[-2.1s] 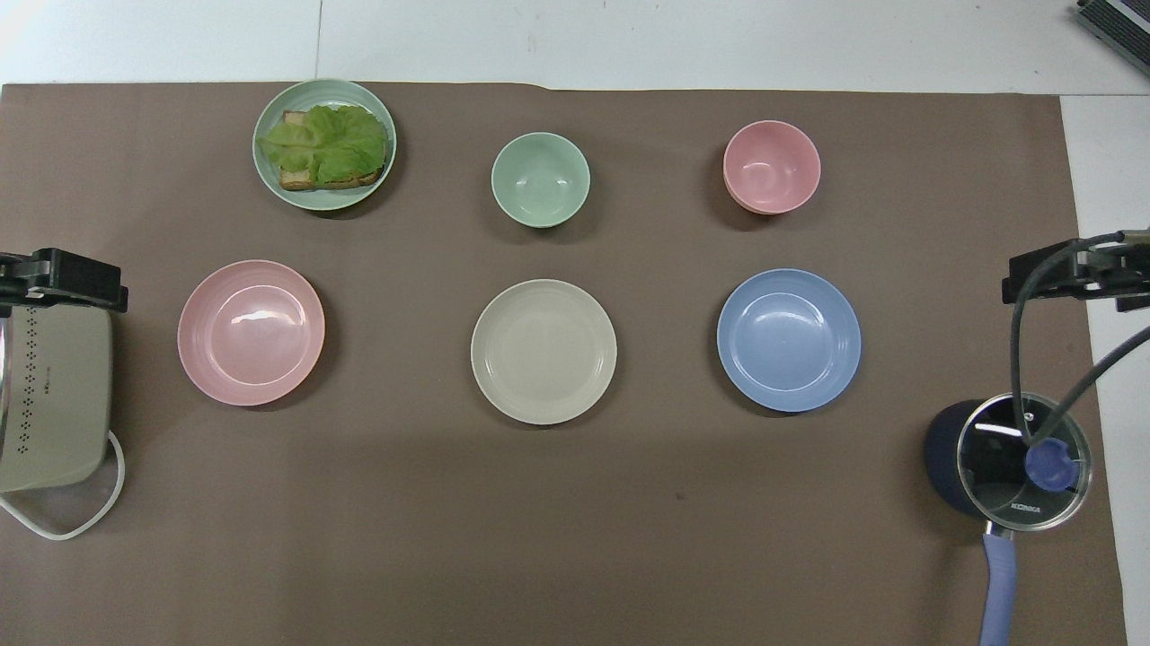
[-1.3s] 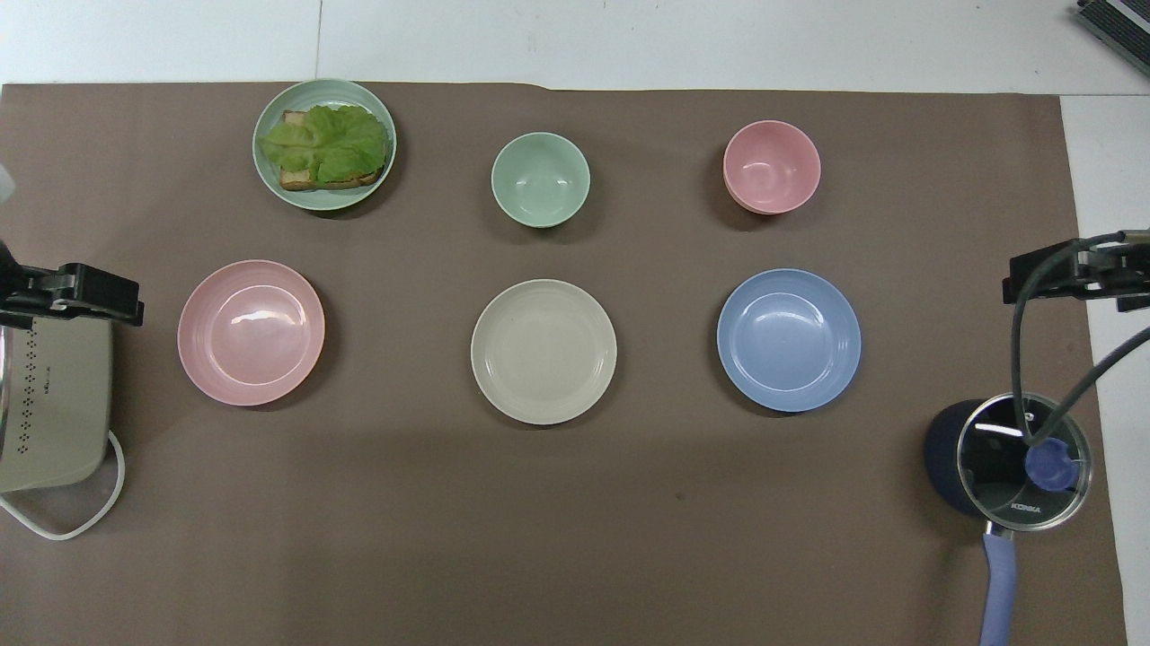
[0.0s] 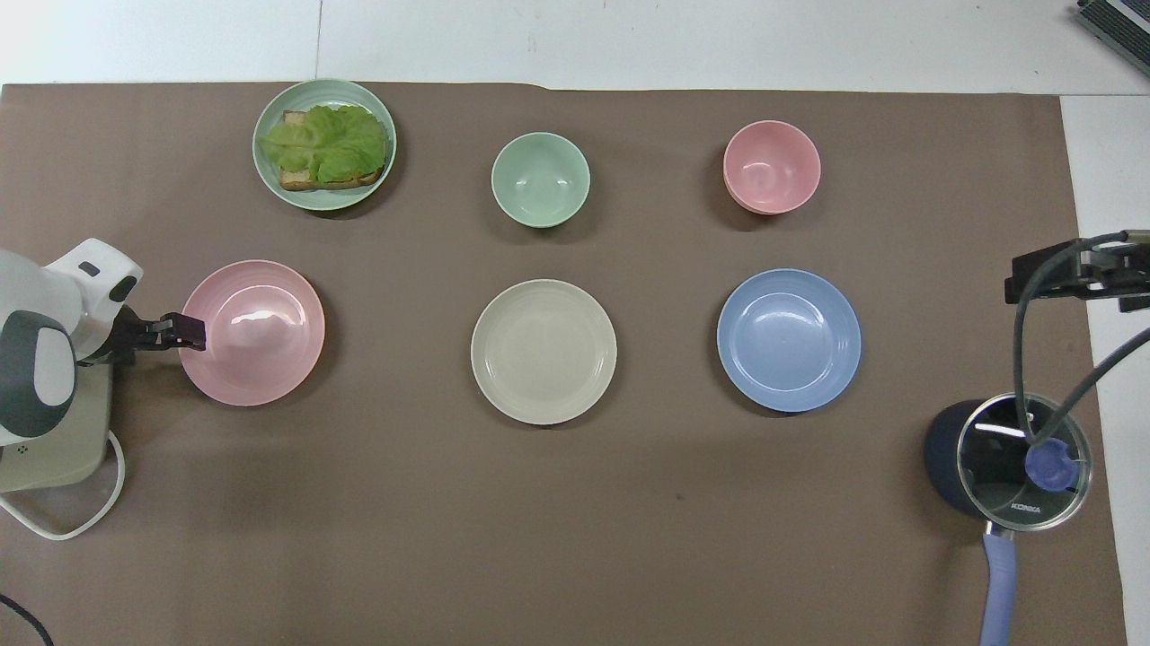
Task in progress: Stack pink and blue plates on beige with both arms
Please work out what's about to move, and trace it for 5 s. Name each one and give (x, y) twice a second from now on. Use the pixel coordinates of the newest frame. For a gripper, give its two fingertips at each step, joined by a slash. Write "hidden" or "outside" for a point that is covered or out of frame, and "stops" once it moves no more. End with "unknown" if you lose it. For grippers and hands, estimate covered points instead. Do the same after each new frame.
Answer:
pink plate: (252, 332) (252, 332) (256, 327) (281, 310) (397, 304) (505, 317) (545, 333) (541, 342) stops
left gripper: (203, 325)/(203, 343) (194, 323)/(201, 346) (189, 322)/(189, 346) (202, 305)/(207, 334) (327, 296)/(323, 330) (451, 314)/(441, 344) (501, 334)/(491, 355) (498, 339)/(489, 360) (491, 332)/(484, 354) (417, 293)/(413, 314) (279, 247)/(278, 272)
right gripper: (1013, 267)/(1006, 293) (1015, 267)/(1008, 292) (1019, 266)/(1012, 291) (1019, 266)/(1012, 291) (1019, 266)/(1012, 291) (1019, 266)/(1012, 291) (1019, 266)/(1012, 291) (1020, 266)/(1013, 291) (1024, 267)/(1017, 292) (1017, 263)/(1009, 287) (946, 269)/(942, 287)

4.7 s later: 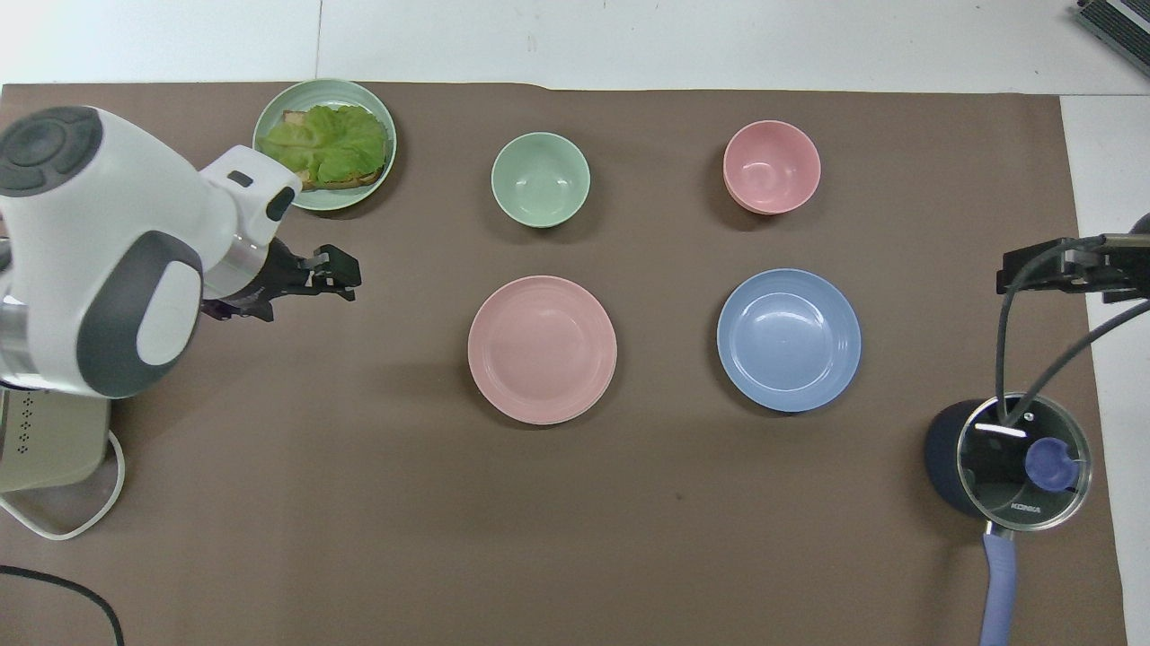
blue plate: (789, 339) (789, 339) (789, 339) (789, 339) (781, 323) (758, 306) (666, 307) (557, 324) (536, 338) (540, 343) (543, 348)
left gripper: (358, 269)/(354, 293) (240, 236)/(239, 262) (156, 230)/(160, 256) (141, 233)/(147, 257) stops
right gripper: (1004, 260)/(997, 284) (916, 273)/(915, 289) (850, 283)/(851, 296) (827, 299)/(830, 312) (833, 300)/(835, 312) (826, 297)/(826, 307) (737, 303)/(737, 314) (622, 324)/(622, 335) (593, 338)/(593, 349) (595, 339)/(596, 352) (597, 328)/(598, 343)

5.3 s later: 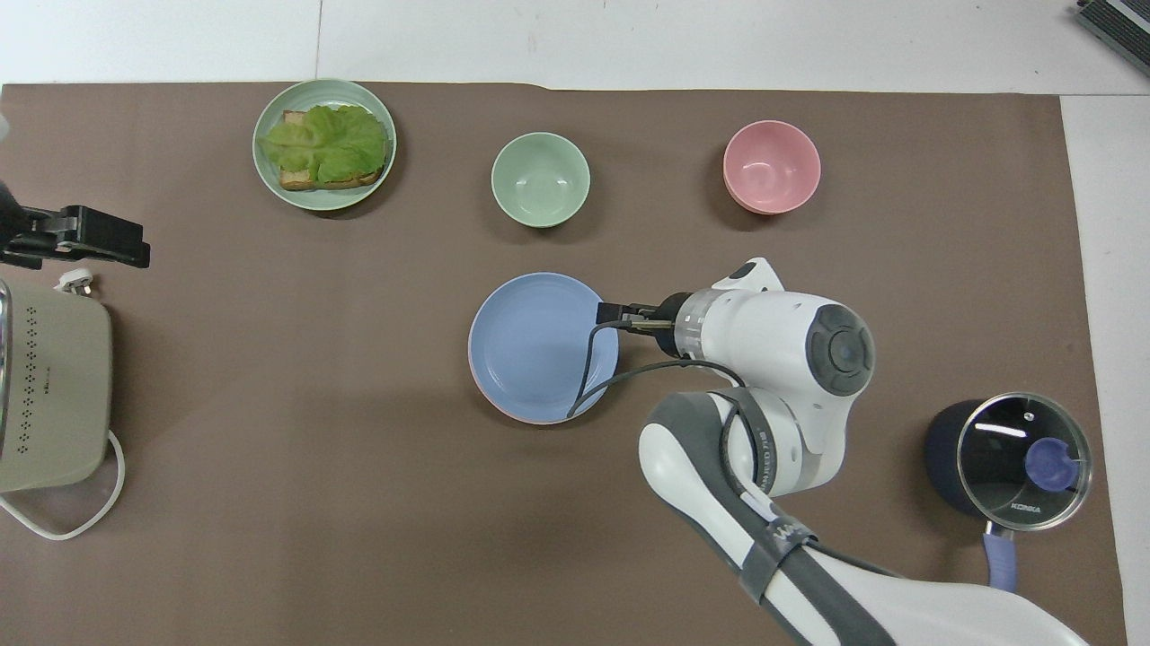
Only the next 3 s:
right gripper: (598, 309)/(598, 323) (807, 277)/(805, 294) (993, 279)/(982, 303) (1046, 280)/(1036, 306) (1034, 269)/(1025, 296) stops

